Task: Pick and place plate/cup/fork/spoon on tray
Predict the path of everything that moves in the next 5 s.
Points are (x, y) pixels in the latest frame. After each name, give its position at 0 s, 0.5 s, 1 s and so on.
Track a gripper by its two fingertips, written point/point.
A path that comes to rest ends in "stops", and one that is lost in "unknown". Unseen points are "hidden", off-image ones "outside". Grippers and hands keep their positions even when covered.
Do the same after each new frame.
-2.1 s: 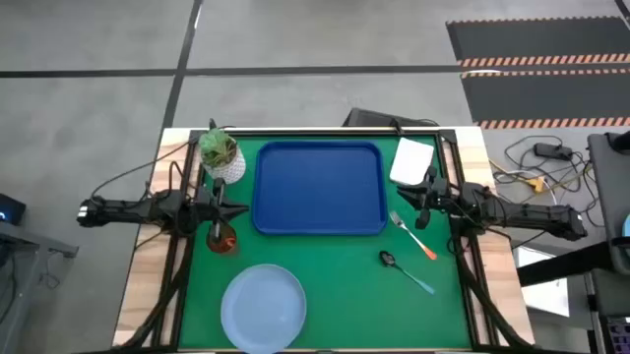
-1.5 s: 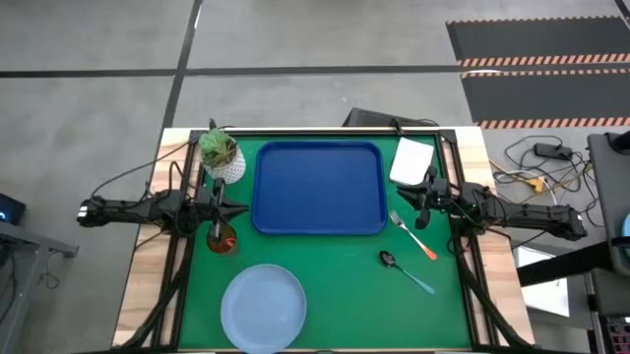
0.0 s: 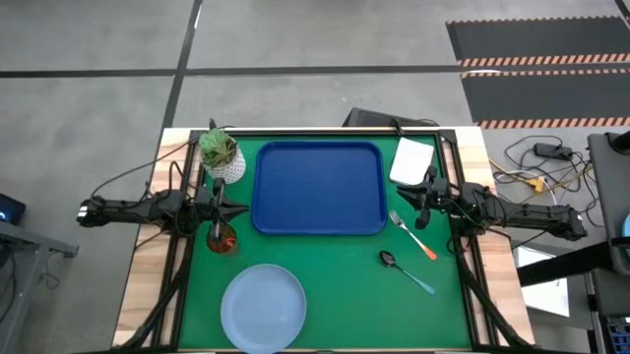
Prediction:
robot's left gripper: (249, 209)/(249, 209) (247, 200)/(247, 200) (223, 180)/(223, 180) (229, 169)/(229, 169) (253, 174)/(253, 174) (304, 202)/(304, 202) (313, 251)/(313, 251) (292, 284)/(292, 284) (278, 264)/(278, 264) (273, 263)/(271, 269) (272, 261)/(269, 272)
robot's right gripper: (396, 192)/(397, 190) (396, 192)/(397, 190) (396, 192)/(397, 190) (403, 183)/(403, 182) (418, 175)/(418, 173) stops

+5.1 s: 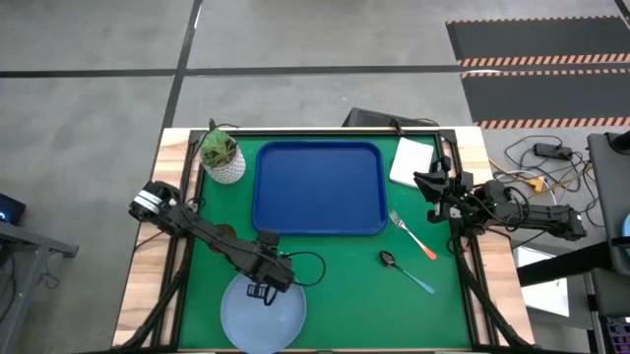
light blue plate: (263, 309) (263, 309) (267, 310) (291, 299) (316, 251) (324, 187) (315, 188) (306, 190) (298, 191) stops
robot's left gripper: (271, 261)/(269, 272) (272, 264)/(271, 271) (275, 271)/(275, 272) (295, 267)/(295, 267) (305, 209)/(305, 209) (292, 163)/(292, 163) (277, 163)/(277, 163) (273, 166)/(273, 167) (272, 169)/(272, 169) (270, 167)/(272, 169) (297, 173)/(300, 175)

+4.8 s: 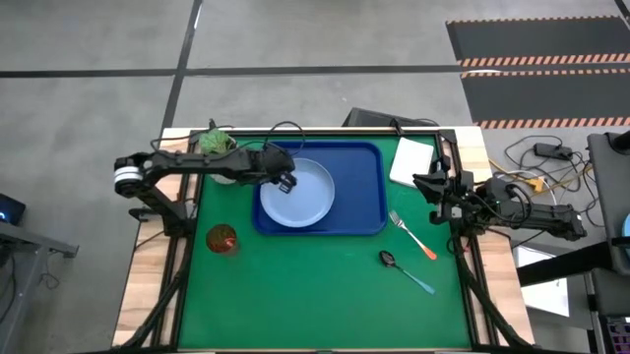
light blue plate: (297, 193) (297, 193) (296, 189) (291, 179) stops
robot's left gripper: (277, 168)/(280, 170) (310, 194)/(312, 196) (306, 195)/(307, 198) (302, 180)/(304, 183) (304, 186)/(306, 188) (310, 202)/(311, 204) (318, 228)/(320, 230) (267, 233)/(269, 235) (250, 238)/(252, 240) (230, 249)/(233, 251) (229, 248)/(233, 251)

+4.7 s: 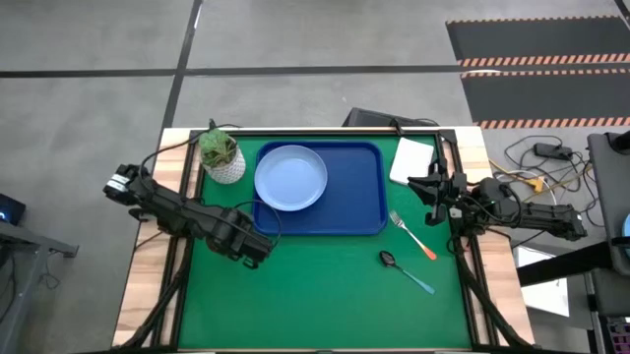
robot's left gripper: (229, 249)/(232, 251) (228, 248)/(234, 252) (231, 252)/(239, 259) (230, 255)/(239, 261) (221, 251)/(229, 257) (220, 246)/(226, 251) (235, 252)/(235, 252) (292, 243)/(292, 243) (330, 211)/(330, 211) (358, 179)/(358, 179) (345, 157)/(345, 157)
robot's right gripper: (408, 183)/(409, 180) (408, 183)/(409, 180) (408, 183)/(409, 180) (408, 183)/(409, 180) (408, 183)/(408, 181) (408, 183)/(408, 181) (408, 183)/(408, 181) (409, 182)/(409, 180) (417, 183)/(417, 181) (427, 181)/(427, 179) (427, 181)/(427, 179)

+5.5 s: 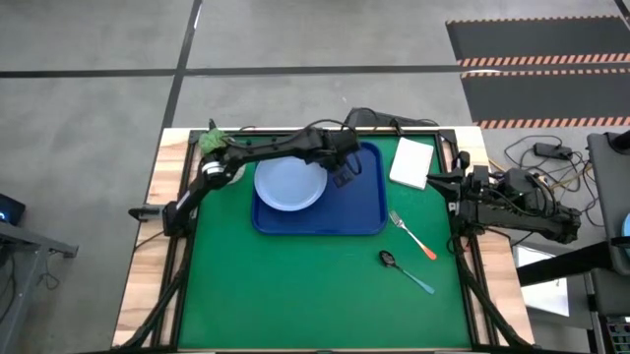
robot's left gripper: (337, 161)/(337, 161) (337, 159)/(338, 161) (340, 157)/(342, 159) (355, 152)/(356, 154) (362, 168)/(364, 171) (348, 155)/(349, 157) (354, 161)/(356, 164) (351, 215)/(351, 219) (303, 216)/(304, 219) (277, 198)/(278, 201) (276, 199)/(277, 203)
robot's right gripper: (427, 181)/(427, 178) (427, 181)/(427, 178) (427, 181)/(427, 178) (428, 181)/(428, 178) (427, 181)/(427, 178) (427, 181)/(427, 178) (426, 181)/(426, 179) (414, 186)/(414, 184) (397, 192)/(397, 190) (381, 204)/(380, 202) (379, 239)/(378, 237)

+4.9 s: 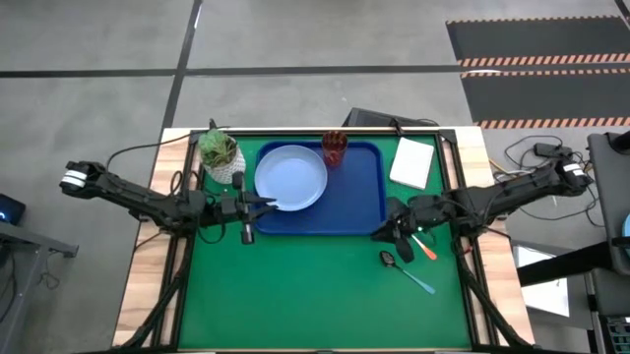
orange-handled fork: (412, 235) (412, 235) (412, 235) (412, 235) (412, 235) (413, 237) (390, 220) (365, 206) (363, 198) (368, 193) (370, 195)
robot's left gripper: (277, 200)/(277, 203) (276, 198)/(277, 201) (273, 193)/(274, 196) (267, 175)/(269, 178) (267, 173)/(269, 176) (267, 173)/(269, 176) (268, 174)/(270, 177) (267, 173)/(269, 176) (262, 165)/(264, 168) stops
robot's right gripper: (376, 236)/(375, 234) (414, 235)/(414, 234) (408, 232)/(410, 230) (402, 236)/(407, 231) (401, 238)/(405, 234) (405, 237)/(405, 237) (388, 213)/(388, 213) (359, 198)/(359, 198) (356, 191)/(356, 191) (362, 187)/(362, 187) (363, 188)/(363, 188)

